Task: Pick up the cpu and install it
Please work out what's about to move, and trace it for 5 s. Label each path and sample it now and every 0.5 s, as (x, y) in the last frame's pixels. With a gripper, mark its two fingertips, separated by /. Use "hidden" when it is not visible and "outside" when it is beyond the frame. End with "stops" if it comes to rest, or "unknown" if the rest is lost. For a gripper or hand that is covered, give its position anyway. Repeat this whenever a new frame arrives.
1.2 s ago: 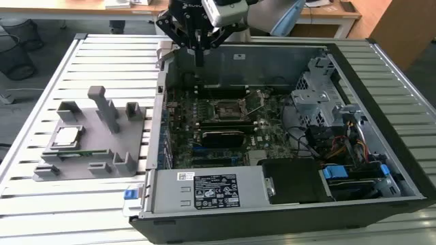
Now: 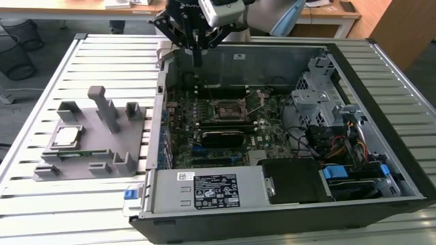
gripper: (199, 68)/(199, 68) (197, 68)/(197, 68) (196, 68)/(196, 68) (195, 68)/(194, 68) (194, 68)/(193, 68) (193, 68)/(193, 68) (192, 68)/(192, 68) stops

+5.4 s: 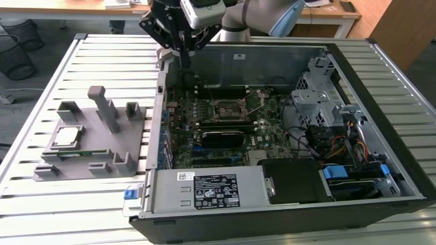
gripper: (187, 69)/(187, 69) (185, 69)/(185, 69) (182, 69)/(181, 69) (179, 69)/(179, 69) (178, 69)/(177, 69) (176, 69)/(176, 69) (175, 70)/(174, 70) (172, 70)/(172, 70) (170, 70)/(170, 70) (168, 70)/(168, 70) (166, 70)/(166, 70)

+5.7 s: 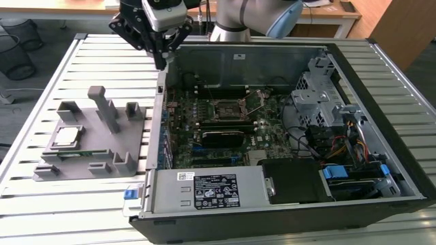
gripper: (164, 70)/(163, 70) (162, 70)/(161, 70) (159, 71)/(159, 71) (156, 72)/(156, 72) (153, 73)/(152, 73) (149, 75)/(149, 75) (146, 76)/(146, 76) (142, 77)/(142, 77) (138, 78)/(138, 78) (133, 79)/(133, 79) (129, 80)/(128, 80)

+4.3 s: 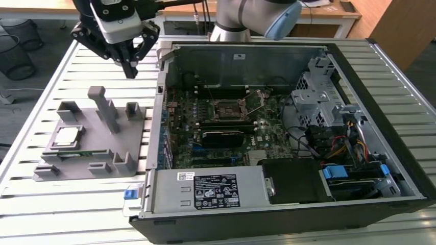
gripper: (135, 79)/(135, 79) (131, 80)/(130, 80) (126, 81)/(126, 81) (122, 81)/(122, 81) (116, 82)/(116, 82) (112, 82)/(112, 82) (108, 82)/(107, 82) (104, 83)/(104, 83) (102, 83)/(102, 83) (99, 83)/(99, 83) (97, 84)/(97, 84)

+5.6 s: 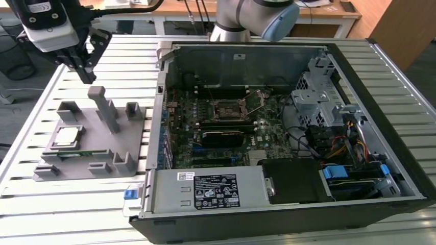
gripper: (94, 84)/(94, 84) (92, 85)/(91, 85) (89, 85)/(89, 85) (87, 86)/(87, 86) (85, 86)/(84, 86) (82, 87)/(82, 87) (79, 88)/(79, 88) (76, 88)/(76, 88) (73, 89)/(73, 89) (69, 89)/(68, 89) (64, 89)/(64, 89)

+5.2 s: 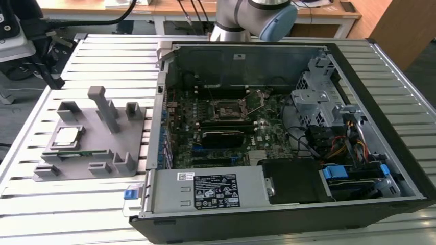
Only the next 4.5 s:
gripper: (62, 90)/(62, 90) (57, 90)/(57, 90) (51, 91)/(51, 91) (46, 91)/(45, 91) (41, 92)/(41, 92) (37, 93)/(37, 93) (35, 93)/(34, 93) stops

